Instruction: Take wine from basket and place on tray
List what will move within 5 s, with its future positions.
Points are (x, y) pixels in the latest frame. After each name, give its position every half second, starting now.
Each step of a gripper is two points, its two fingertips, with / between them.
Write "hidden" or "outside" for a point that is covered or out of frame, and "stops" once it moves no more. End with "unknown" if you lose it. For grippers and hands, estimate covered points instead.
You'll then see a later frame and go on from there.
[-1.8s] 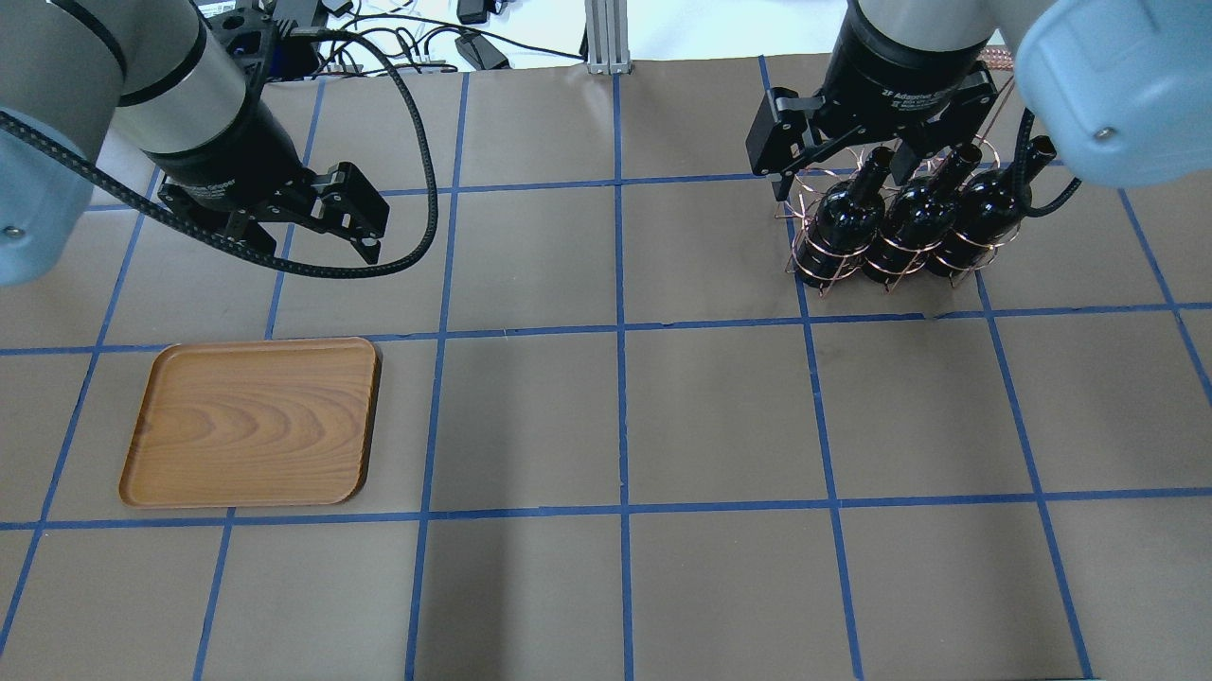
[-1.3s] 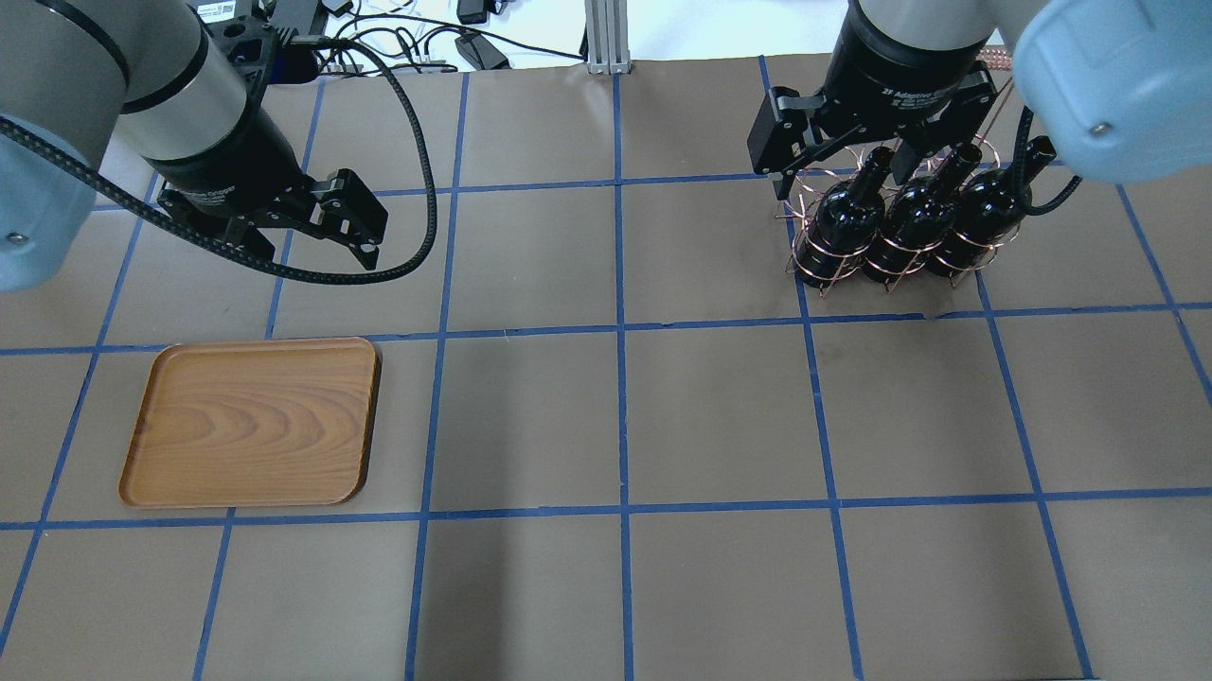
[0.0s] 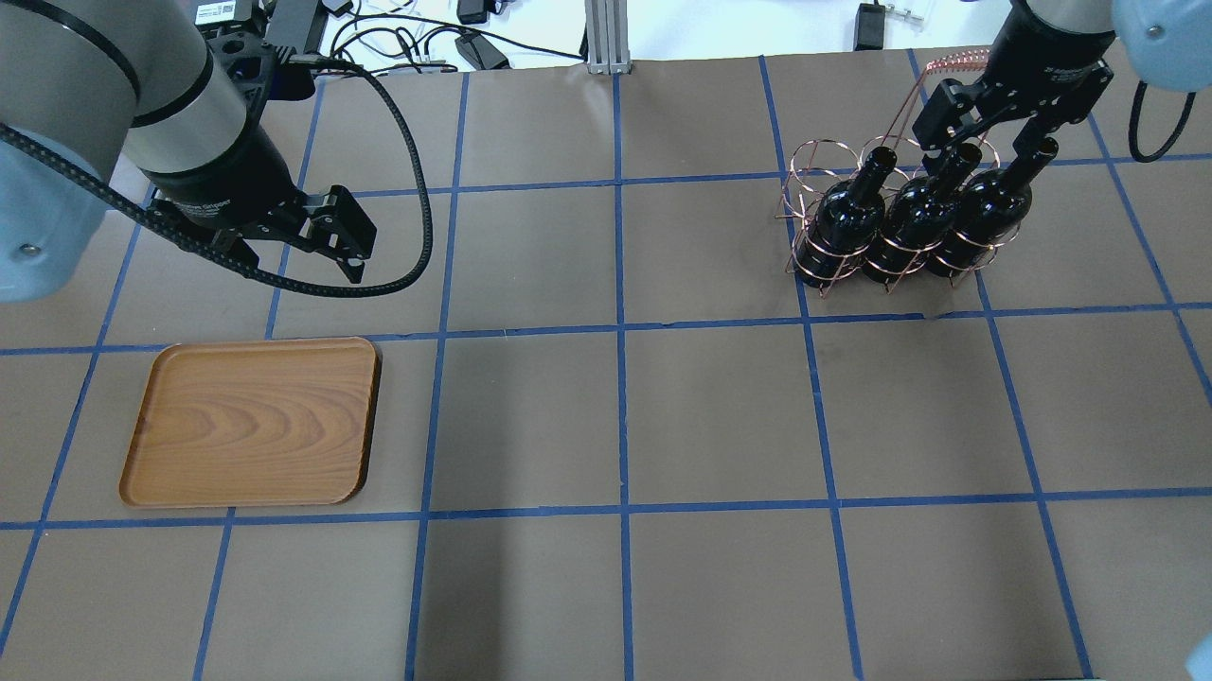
dark wine bottle: (920, 216) (920, 216) (920, 216) (929, 201) (958, 183) (903, 217) (771, 289) (630, 317) (547, 344) (513, 367) (511, 371)
robot's left gripper: (258, 268)/(355, 272) (251, 270)/(348, 275) (251, 271)/(349, 276) (251, 271)/(348, 277) (250, 271)/(348, 276) (249, 268)/(347, 273) (228, 261)/(327, 265) (214, 257)/(314, 262) (196, 256)/(295, 261) stops
robot's right gripper: (934, 164)/(1018, 149) (925, 164)/(1001, 150) (931, 165)/(982, 157) (944, 155)/(972, 150) (997, 89)/(1032, 83) (962, 162)/(997, 157) (794, 235)/(828, 234) (596, 259)/(626, 264) (501, 299)/(530, 306) (492, 315)/(525, 322) (528, 246)/(615, 259)

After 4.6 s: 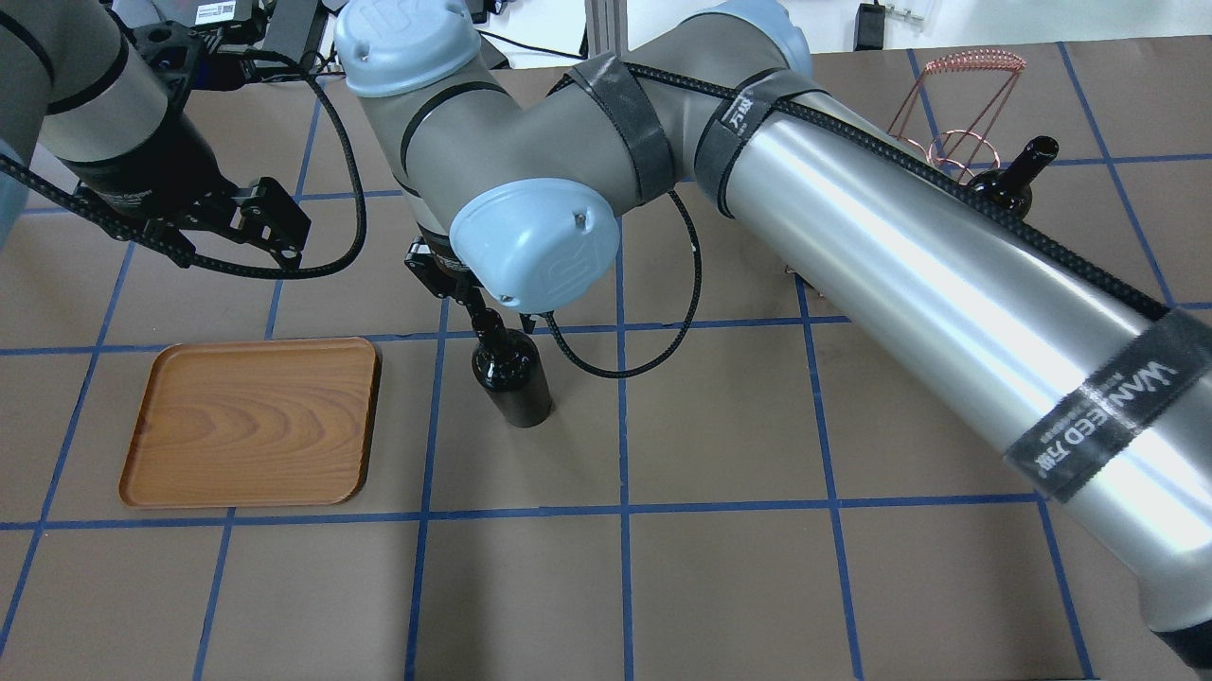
robot's left gripper: (193, 257)/(292, 263) (192, 261)/(291, 268) (204, 262)/(301, 268) (290, 272)/(385, 274) (363, 298)/(457, 302) (403, 319)/(493, 325) (416, 324)/(504, 330) (441, 326)/(526, 330) (455, 330)/(533, 335) (461, 336)/(529, 342) (462, 343)/(525, 349)
robot's right gripper: (493, 312)/(530, 320) (558, 228)/(650, 240) (728, 180)/(831, 177) (811, 171)/(914, 161) (817, 155)/(921, 146) stops

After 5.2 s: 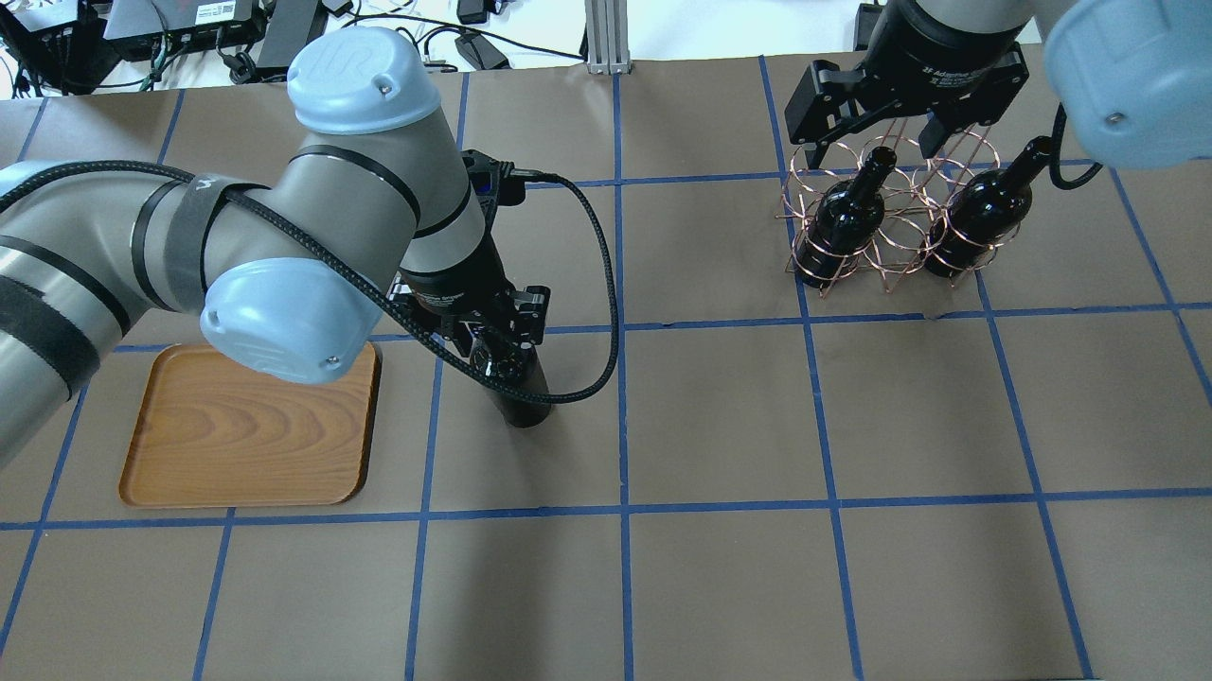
robot's left gripper: (464, 346)/(523, 351) (476, 354)/(507, 356) (487, 344)/(488, 344) (464, 343)/(498, 345) (428, 329)/(514, 334) (387, 268)/(481, 275) (404, 267)/(495, 267) (424, 295)/(509, 296) (449, 311)/(528, 315) (458, 315)/(523, 319) (465, 322)/(513, 325)
robot's right gripper: (815, 156)/(920, 147) (815, 156)/(920, 147) (801, 164)/(905, 159) (734, 170)/(838, 171) (779, 105)/(884, 103) (801, 173)/(906, 167) (797, 88)/(904, 80) (801, 118)/(908, 110) (810, 176)/(918, 169) (801, 107)/(907, 100) (809, 76)/(916, 69)

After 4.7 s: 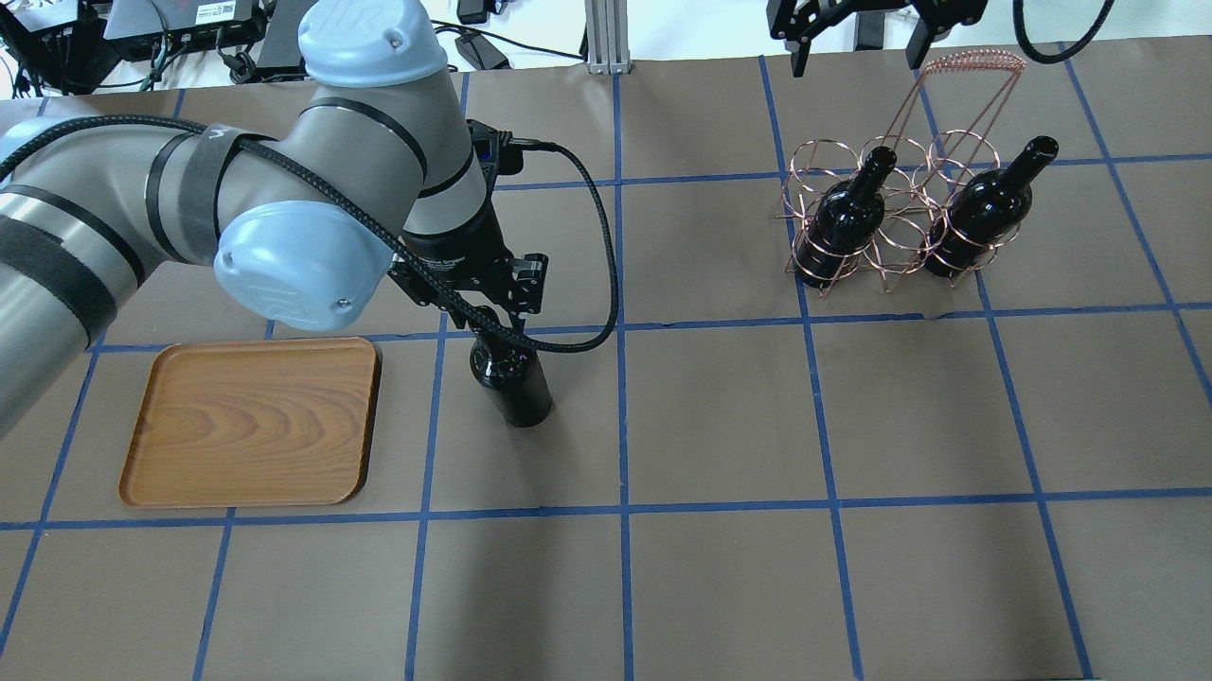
dark wine bottle: (511, 371) (511, 371) (507, 368) (495, 358) (390, 315) (280, 320) (206, 357) (190, 368) (194, 371) (198, 375) (202, 378)
robot's left gripper: (462, 319)/(516, 323) (465, 325)/(512, 328) (469, 330)/(507, 333) (462, 321)/(492, 323) (347, 264)/(380, 267) (210, 265)/(241, 272) (123, 310)/(151, 317) (120, 321)/(146, 328) (128, 325)/(154, 332) (124, 327)/(159, 336) (86, 316)/(163, 333)
robot's right gripper: (803, 67)/(909, 60) (822, 134)/(930, 125) (824, 134)/(932, 125) (826, 77)/(935, 66) (830, 143)/(939, 134) (825, 86)/(934, 77) (832, 96)/(941, 86) (837, 162)/(945, 154) (837, 170)/(946, 162) (832, 173)/(941, 166) (816, 182)/(923, 179)

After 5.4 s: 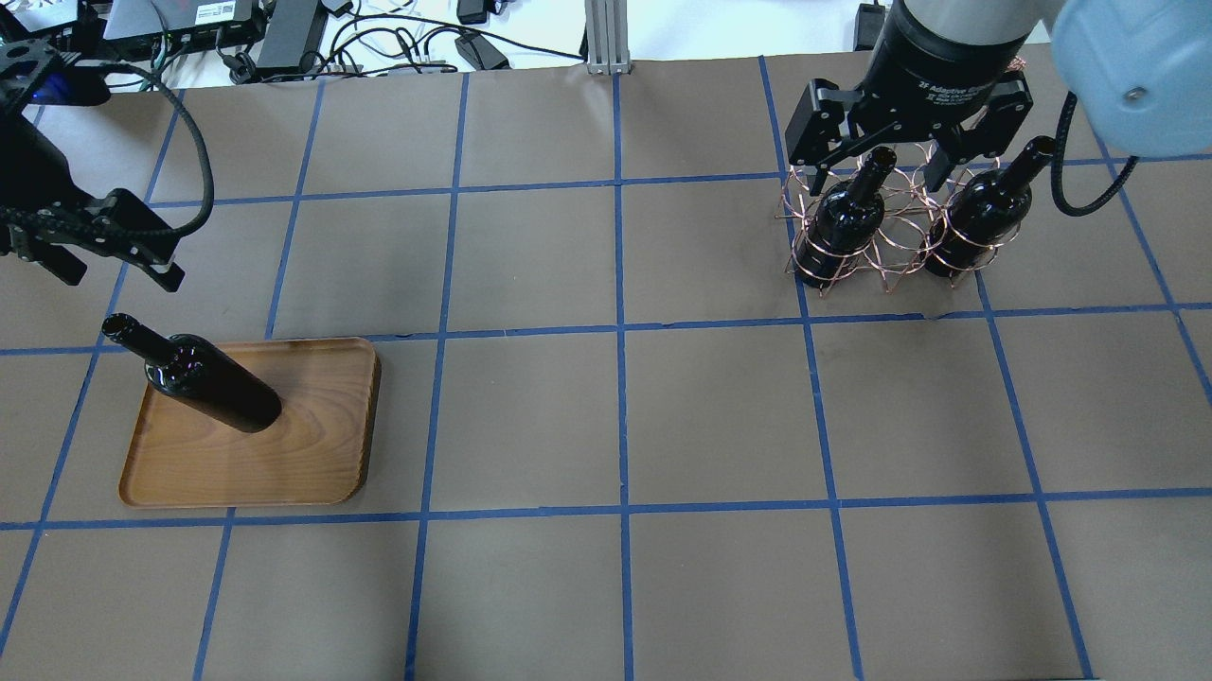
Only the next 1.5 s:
robot's left gripper: (83, 277)/(174, 283) (175, 247)/(275, 247) (248, 243)/(350, 245) (257, 245)/(359, 247)

